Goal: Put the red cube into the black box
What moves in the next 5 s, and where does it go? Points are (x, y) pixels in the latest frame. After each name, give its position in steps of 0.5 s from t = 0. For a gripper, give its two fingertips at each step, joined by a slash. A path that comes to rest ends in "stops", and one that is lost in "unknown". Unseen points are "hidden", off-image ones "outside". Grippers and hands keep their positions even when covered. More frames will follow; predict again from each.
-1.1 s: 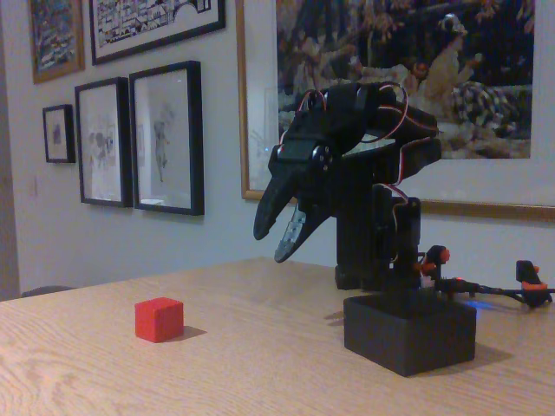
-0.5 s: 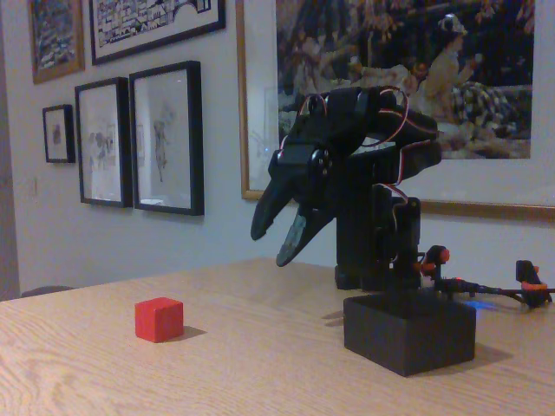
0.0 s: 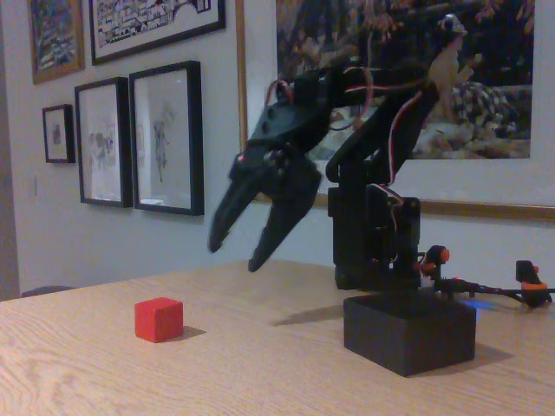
red cube: (159, 319) (159, 319) (159, 319) (159, 319) (160, 319) (195, 257) (229, 195) (312, 195) (372, 232) (401, 250) (422, 264)
black robot gripper: (212, 250)/(251, 270) (168, 237)/(214, 257) (148, 275)/(198, 288) (131, 302)/(184, 309) (125, 312)/(181, 315) (169, 251)/(212, 256) (213, 190)/(243, 196) (310, 188)/(318, 192) (376, 228)/(370, 223) (407, 247)/(391, 242) (430, 262)/(405, 257)

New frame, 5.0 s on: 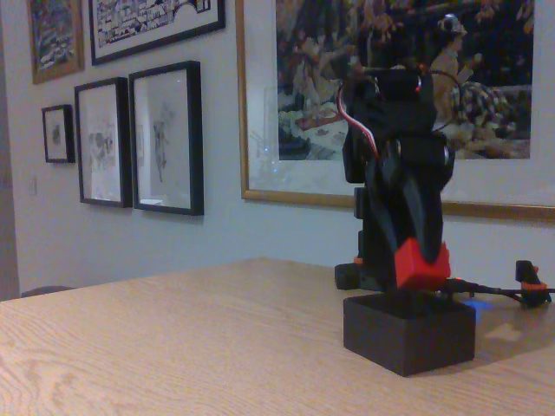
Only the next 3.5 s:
red cube: (422, 264) (413, 275) (408, 330) stops
black robot gripper: (430, 262)/(405, 257) (418, 260)/(398, 258) (410, 261)/(395, 267) (345, 262)/(348, 269) (269, 249)/(277, 259) (275, 253)/(278, 257) (277, 256)/(280, 258) (279, 257)/(281, 260)

